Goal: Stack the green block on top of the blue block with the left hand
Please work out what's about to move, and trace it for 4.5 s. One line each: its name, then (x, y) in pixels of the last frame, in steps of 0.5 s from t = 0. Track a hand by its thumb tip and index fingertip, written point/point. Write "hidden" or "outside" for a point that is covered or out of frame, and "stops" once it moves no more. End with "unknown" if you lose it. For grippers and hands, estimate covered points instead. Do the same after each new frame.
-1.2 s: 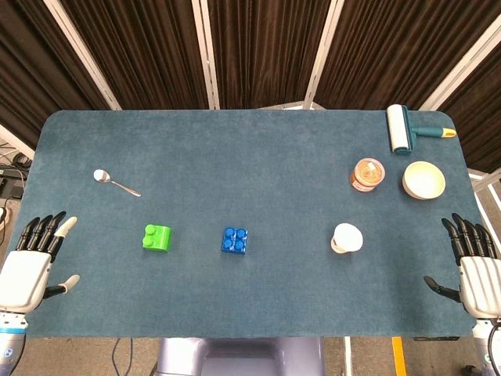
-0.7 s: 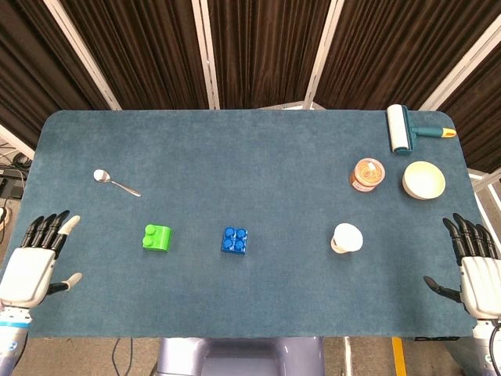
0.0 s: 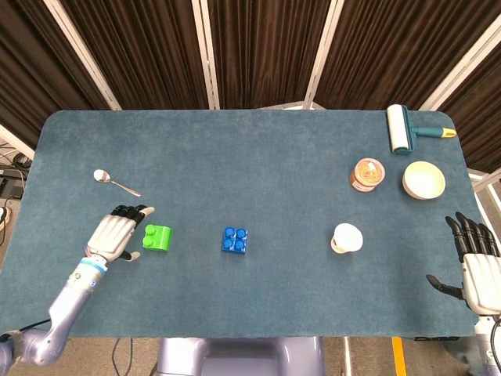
green block: (157, 237) (157, 237) (166, 237) (190, 233) (216, 231) (228, 234) (233, 236) stops
left hand: (139, 254)/(153, 209) (149, 255)/(163, 217) (162, 254)/(172, 220) (187, 249)/(195, 217) (213, 247)/(222, 216) (225, 249)/(235, 220) (229, 251)/(240, 222) (228, 251)/(241, 217) (225, 250)/(245, 204) (190, 230)/(207, 178)
right hand: (427, 277)/(447, 218) (430, 276)/(450, 218) (434, 276)/(456, 218) (438, 275)/(462, 217) (443, 272)/(468, 215) (447, 271)/(472, 215) (447, 271)/(473, 215) (448, 271)/(473, 215) (449, 271)/(474, 215) (445, 273)/(470, 215)

